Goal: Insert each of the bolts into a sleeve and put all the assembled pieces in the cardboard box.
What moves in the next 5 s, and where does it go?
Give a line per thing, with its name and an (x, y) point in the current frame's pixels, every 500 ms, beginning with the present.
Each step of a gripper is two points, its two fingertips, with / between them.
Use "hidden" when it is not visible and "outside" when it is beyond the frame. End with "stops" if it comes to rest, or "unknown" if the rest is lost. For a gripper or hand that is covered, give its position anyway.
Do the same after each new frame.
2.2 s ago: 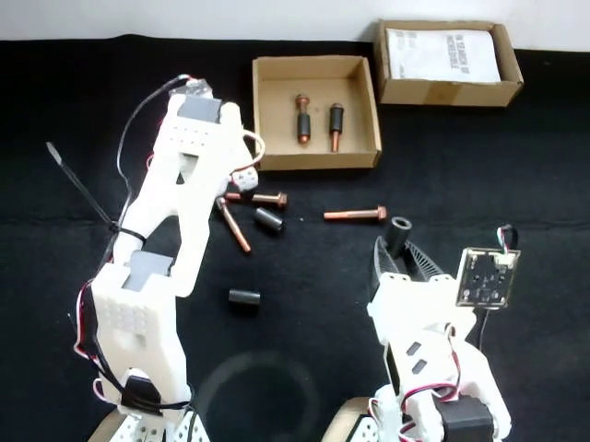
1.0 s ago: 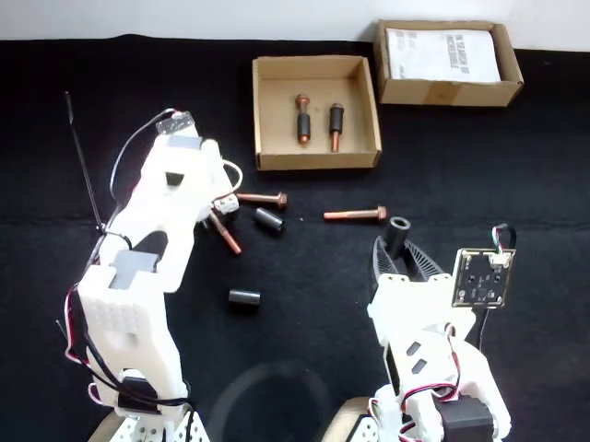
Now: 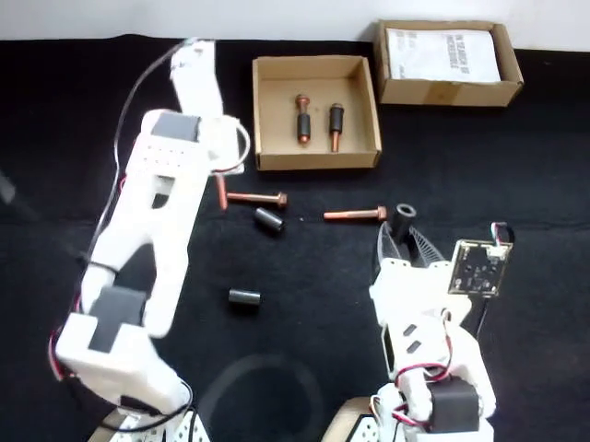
copper bolt: (220, 180) (264, 161) (309, 126) (328, 116) (351, 131) (368, 150) (364, 154) (359, 185) (350, 198) (348, 205) (357, 206)
black sleeve: (402, 222) (388, 211) (372, 192) (370, 194) (361, 202) (358, 209) (357, 209) (356, 208) (348, 209) (346, 208) (354, 208)
left gripper: (213, 168)/(226, 168) (257, 149)/(272, 150) (301, 122)/(319, 124) (320, 109)/(340, 112) (342, 122)/(363, 126) (360, 138)/(380, 146) (356, 142)/(376, 149) (349, 174)/(368, 183) (325, 190)/(356, 205) (298, 203)/(324, 214) (247, 206)/(253, 207)
right gripper: (384, 224)/(411, 227) (372, 213)/(398, 216) (357, 194)/(383, 196) (355, 195)/(381, 197) (348, 200)/(373, 199) (345, 206)/(371, 203) (344, 206)/(370, 204) (343, 206)/(368, 204) (332, 205)/(360, 204) (329, 202)/(359, 203) (337, 204)/(367, 206)

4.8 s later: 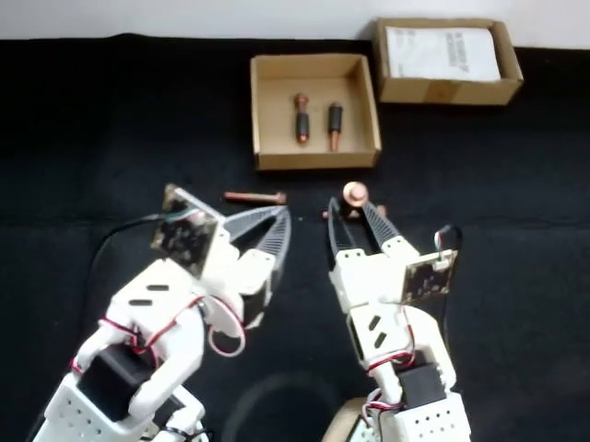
copper bolt: (354, 203) (359, 213) (351, 162) (342, 109) (338, 83) hidden hidden hidden hidden (323, 131) (323, 131)
black sleeve: (351, 205) (357, 216) (349, 164) (342, 120) hidden hidden hidden hidden hidden (324, 128) (324, 128)
assembled bolt and sleeve: (303, 119) (303, 119) (303, 119) (303, 119) (303, 119) (296, 119) hidden hidden (285, 118) stops
left gripper: (280, 208)/(287, 210) (191, 206)/(197, 206) (154, 217)/(160, 217) (140, 233)/(145, 233) (141, 253)/(147, 253) stops
right gripper: (334, 200)/(364, 202) (341, 215)/(369, 215) (334, 167)/(362, 166) (327, 116)/(354, 114) (324, 89)/(350, 89) (309, 120)/(333, 120) (298, 123)/(323, 123) (288, 120)/(314, 120) (281, 203)/(309, 194) (263, 227)/(290, 213) (258, 228)/(282, 212)

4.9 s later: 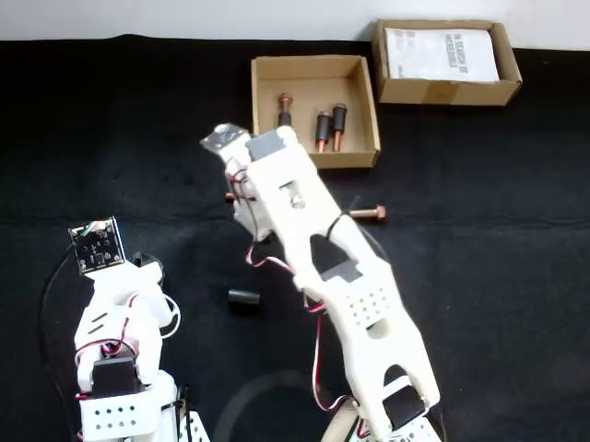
black sleeve: hidden hidden hidden hidden (428, 90) (441, 242) (438, 287) (485, 311) (516, 328) (505, 334) (497, 336)
left gripper: (136, 253)/(143, 253) (136, 253)/(143, 253) (136, 253)/(143, 253) (136, 253)/(143, 253) (139, 274)/(146, 274) (141, 290)/(148, 291) (154, 249)/(162, 251) (225, 216)/(232, 225) (291, 199)/(297, 216) (328, 201)/(332, 223) (351, 202)/(354, 226)
right gripper: (257, 228)/(283, 212) (259, 227)/(277, 213) (254, 208)/(272, 195) (322, 99)/(347, 97) (413, 95)/(443, 92) (423, 241)/(454, 246) (420, 284)/(450, 292) (469, 306)/(496, 319) (502, 321)/(527, 338) (492, 325)/(516, 341) (484, 327)/(509, 341)

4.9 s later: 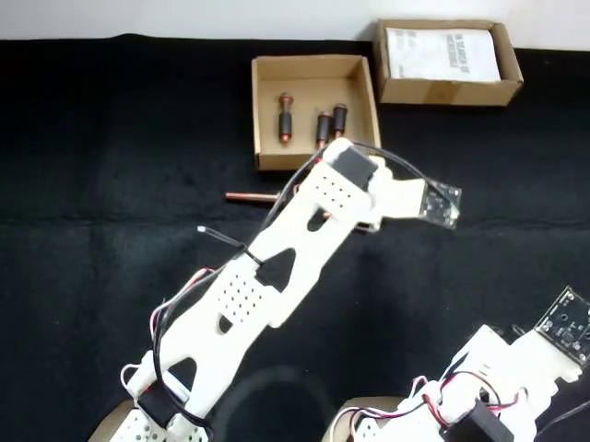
copper bolt: (356, 215) (356, 215) hidden (332, 215) hidden hidden (215, 120) (257, 134) (300, 149) (342, 163) (345, 169)
black sleeve: (498, 337) (493, 332) (493, 331) (493, 330) (489, 289) (442, 227) (397, 214) (377, 220) (356, 226) (336, 232) (336, 233)
left gripper: (351, 202)/(354, 227) (351, 206)/(353, 223) (352, 210)/(353, 221) (347, 208)/(348, 219) (304, 149)/(313, 157) (233, 106)/(246, 111) (207, 114)/(223, 120) (249, 127)/(265, 134) (290, 139)/(307, 149) (332, 152)/(349, 163) (334, 159)/(353, 170)
right gripper: (486, 328)/(510, 343) (480, 323)/(505, 338) (480, 323)/(505, 338) (480, 322)/(505, 337) (471, 282)/(499, 295) (426, 221)/(455, 228) (382, 208)/(409, 213) (362, 217)/(388, 217) (343, 225)/(368, 221) (324, 234)/(347, 226) (324, 235)/(348, 227)

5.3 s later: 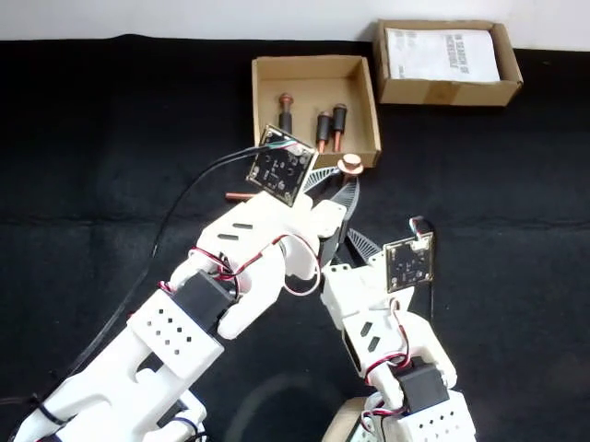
copper bolt: (348, 179) (347, 189) (336, 208) (345, 230) (350, 225) (342, 176) (331, 125) hidden hidden hidden hidden
black sleeve: (337, 235) (337, 235) (336, 234) (343, 233) (348, 227) (340, 179) (329, 126) hidden hidden hidden hidden
assembled bolt and sleeve: (285, 118) (285, 118) (285, 118) (285, 118) (285, 118) (285, 118) (285, 118) (285, 118) (285, 118) (275, 118) (269, 118)
left gripper: (338, 169)/(356, 180) (336, 180)/(354, 189) (325, 201)/(343, 208) (301, 220)/(334, 239) (255, 245)/(268, 250) (182, 229)/(190, 231) (131, 222)/(137, 222) (126, 234)/(132, 234) (121, 246)/(127, 246) stops
right gripper: (325, 236)/(349, 229) (325, 236)/(349, 229) (324, 234)/(348, 227) (328, 227)/(357, 227) (333, 219)/(362, 221) (324, 177)/(354, 177) (313, 132)/(341, 128) (303, 133)/(330, 130) (294, 134)/(318, 132) (291, 120)/(325, 116) (287, 122)/(321, 117)

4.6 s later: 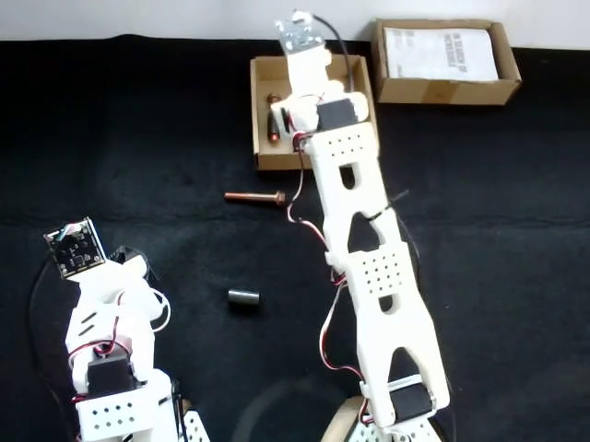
left gripper: (121, 246)/(127, 246) (121, 246)/(127, 246) (121, 246)/(127, 246) (120, 246)/(126, 246) (115, 248)/(121, 248) (114, 249)/(120, 249) (95, 265)/(101, 263) (36, 309)/(41, 305) (32, 315)/(37, 310) stops
right gripper: (291, 117)/(326, 112) (286, 123)/(319, 118) (275, 205)/(302, 188) (274, 276)/(294, 253) (253, 295)/(268, 270) (236, 306)/(248, 280) (231, 303)/(244, 278) (232, 301)/(244, 277) (236, 306)/(247, 282) (238, 308)/(248, 285) (238, 303)/(247, 286)

